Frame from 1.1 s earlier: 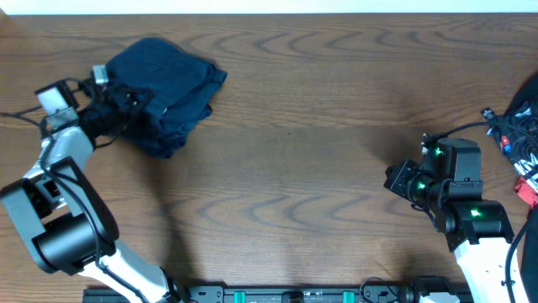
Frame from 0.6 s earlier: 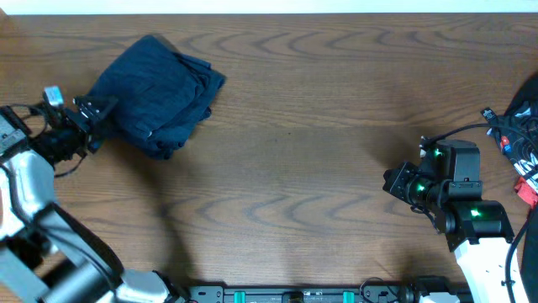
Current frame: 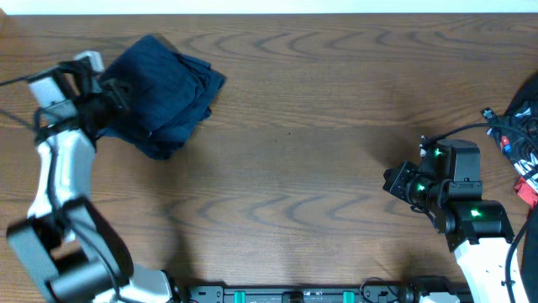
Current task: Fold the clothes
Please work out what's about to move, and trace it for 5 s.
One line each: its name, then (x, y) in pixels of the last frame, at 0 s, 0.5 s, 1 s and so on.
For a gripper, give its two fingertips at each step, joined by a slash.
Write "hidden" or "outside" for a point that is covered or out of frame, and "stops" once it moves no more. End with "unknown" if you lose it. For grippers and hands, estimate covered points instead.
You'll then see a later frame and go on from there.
robot's left gripper: (134, 87)/(135, 87) (128, 105)/(137, 101) (128, 130)/(159, 129) (118, 166)/(170, 166) (117, 167)/(169, 166) (117, 167)/(169, 166) (117, 167)/(169, 165) (117, 166)/(169, 165) (117, 166)/(170, 165) (135, 141)/(188, 152) (152, 161)/(202, 175)
robot's right gripper: (386, 173)/(386, 173) (383, 174)/(383, 174) (396, 129)/(401, 128) (379, 154)/(421, 135) (377, 164)/(417, 148) (395, 165)/(448, 150) (380, 189)/(425, 177) (374, 189)/(418, 176) stops

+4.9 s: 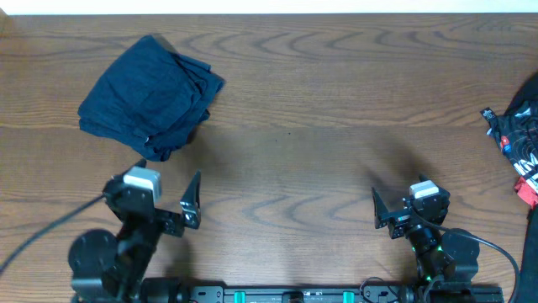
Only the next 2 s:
robot's left gripper: (151, 158)/(201, 172) (163, 167)/(209, 181) (171, 166)/(214, 178) stops

